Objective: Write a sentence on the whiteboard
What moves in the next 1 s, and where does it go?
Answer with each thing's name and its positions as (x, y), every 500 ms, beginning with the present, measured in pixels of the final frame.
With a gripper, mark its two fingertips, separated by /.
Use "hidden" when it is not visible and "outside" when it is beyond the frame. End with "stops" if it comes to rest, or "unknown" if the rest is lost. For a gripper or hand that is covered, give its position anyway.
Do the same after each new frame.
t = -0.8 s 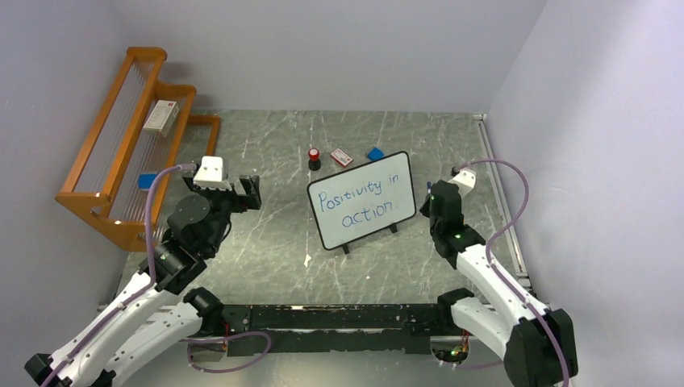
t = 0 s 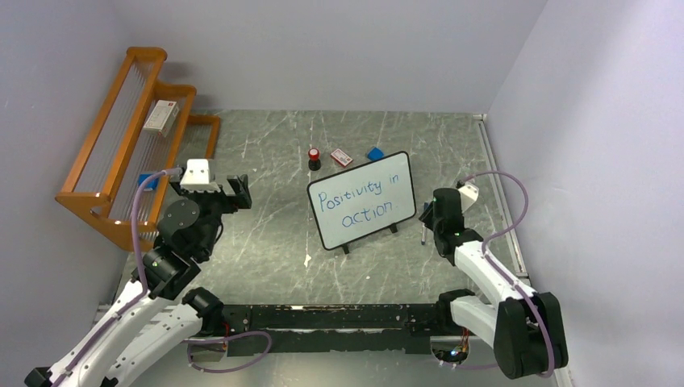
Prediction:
robot's left gripper: (209, 174)/(245, 174) (200, 177)/(237, 176) (158, 175)/(197, 173)
robot's right gripper: (427, 211)/(436, 217) (439, 184)/(463, 199) (473, 176)/(507, 191)

